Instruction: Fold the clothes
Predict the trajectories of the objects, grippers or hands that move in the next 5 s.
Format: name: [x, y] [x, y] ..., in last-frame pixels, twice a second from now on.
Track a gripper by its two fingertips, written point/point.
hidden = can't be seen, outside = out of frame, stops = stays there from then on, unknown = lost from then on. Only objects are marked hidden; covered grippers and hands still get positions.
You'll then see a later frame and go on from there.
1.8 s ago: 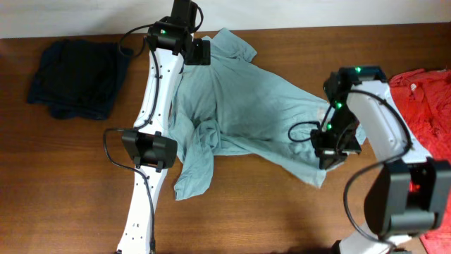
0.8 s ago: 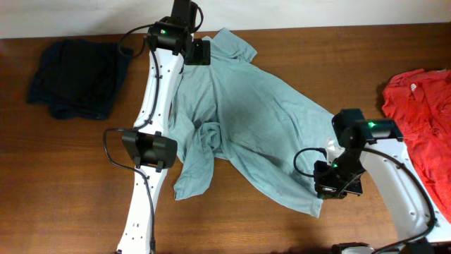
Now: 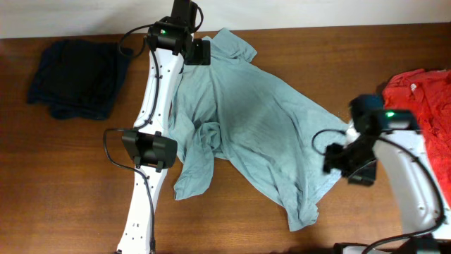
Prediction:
light teal T-shirt: [249, 126] [249, 126] [250, 125] [255, 123] [263, 119] [264, 118] [264, 118] [265, 116] [265, 110] [265, 105] [265, 105]
robot's right gripper: [326, 171]/[349, 179] [346, 165]/[346, 165] [343, 148]/[343, 148] [351, 116]/[351, 116] [358, 91]/[358, 91] [369, 64]/[369, 64] [351, 86]/[351, 86] [346, 93]/[347, 93] [350, 70]/[350, 70] [354, 58]/[355, 58] [392, 34]/[392, 34]

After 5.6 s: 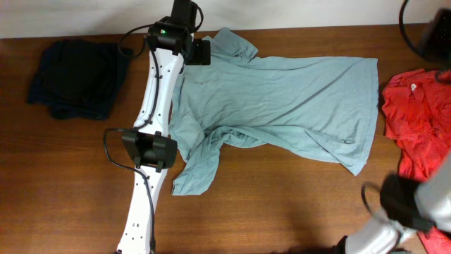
robot's right gripper: [425, 35]/[425, 35] [384, 151]/[384, 151] [346, 173]/[351, 175] [340, 167]/[357, 175] [337, 154]/[361, 167] [339, 169]/[361, 182] [343, 168]/[357, 175] [349, 170]/[352, 172] [359, 163]/[373, 172] [353, 169]/[358, 173] [350, 166]/[363, 176]

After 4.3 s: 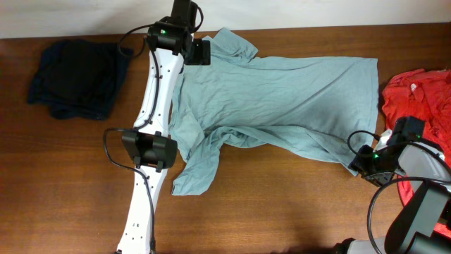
robot's right gripper: [349, 166]/[362, 175] [352, 168]/[359, 173] [352, 167]/[361, 174] [350, 166]/[360, 174] [353, 172]/[355, 173] [367, 142]/[370, 144] [360, 125]/[372, 133] [356, 130]/[380, 145] [352, 141]/[377, 155] [358, 148]/[361, 149] [359, 146]/[359, 146]

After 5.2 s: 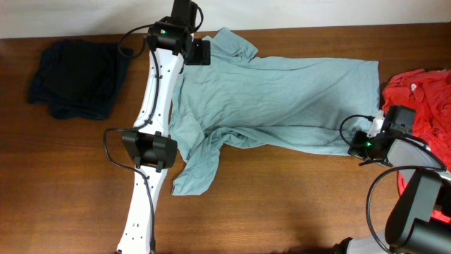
robot's left gripper: [173, 57]/[204, 57] [173, 57]/[204, 57] [173, 57]/[204, 57] [173, 57]/[204, 56] [173, 57]/[204, 56] [174, 56]/[204, 56] [163, 82]/[180, 78] [179, 60]/[195, 58] [165, 110]/[165, 110] [174, 116]/[174, 116] [181, 129]/[181, 129]
robot's right gripper: [356, 149]/[356, 149] [353, 157]/[353, 157] [349, 174]/[349, 174] [351, 176]/[351, 176] [358, 161]/[358, 161] [360, 159]/[360, 159] [362, 172]/[362, 172] stops

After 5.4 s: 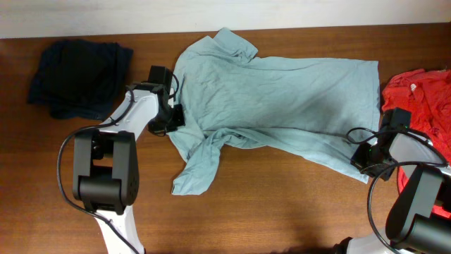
robot's left gripper: [174, 128]/[174, 128] [150, 115]/[150, 115] [140, 100]/[140, 100] [149, 106]/[149, 106] [180, 127]/[183, 127] [183, 135]/[191, 138] [185, 148]/[194, 151] [173, 145]/[192, 151] [178, 147]/[194, 152] [183, 151]/[193, 155] [187, 150]/[187, 150]

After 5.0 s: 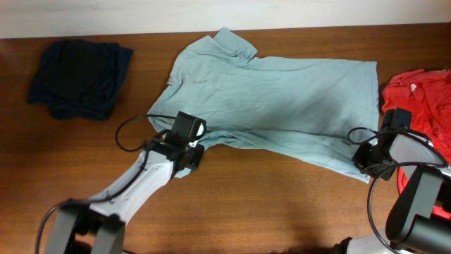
light teal T-shirt: [261, 107] [263, 108] [264, 109] [264, 109] [264, 112] [264, 113] [264, 113] [263, 113] [262, 113] [260, 114] [258, 115]
robot's left gripper: [187, 150]/[187, 150] [200, 163]/[200, 163] [200, 166]/[203, 168] [218, 183]/[218, 183] [224, 202]/[232, 209] [222, 158]/[227, 161] [183, 135]/[183, 135] [178, 140]/[178, 140] [166, 134]/[166, 134] [146, 119]/[146, 119] [128, 116]/[128, 116]
robot's right gripper: [360, 169]/[365, 172] [360, 169]/[365, 172] [360, 169]/[365, 172] [360, 169]/[365, 172] [360, 169]/[365, 172] [360, 169]/[365, 172] [360, 169]/[365, 172] [360, 169]/[365, 172] [360, 169]/[365, 172] [362, 171]/[365, 172] [374, 170]/[378, 172]

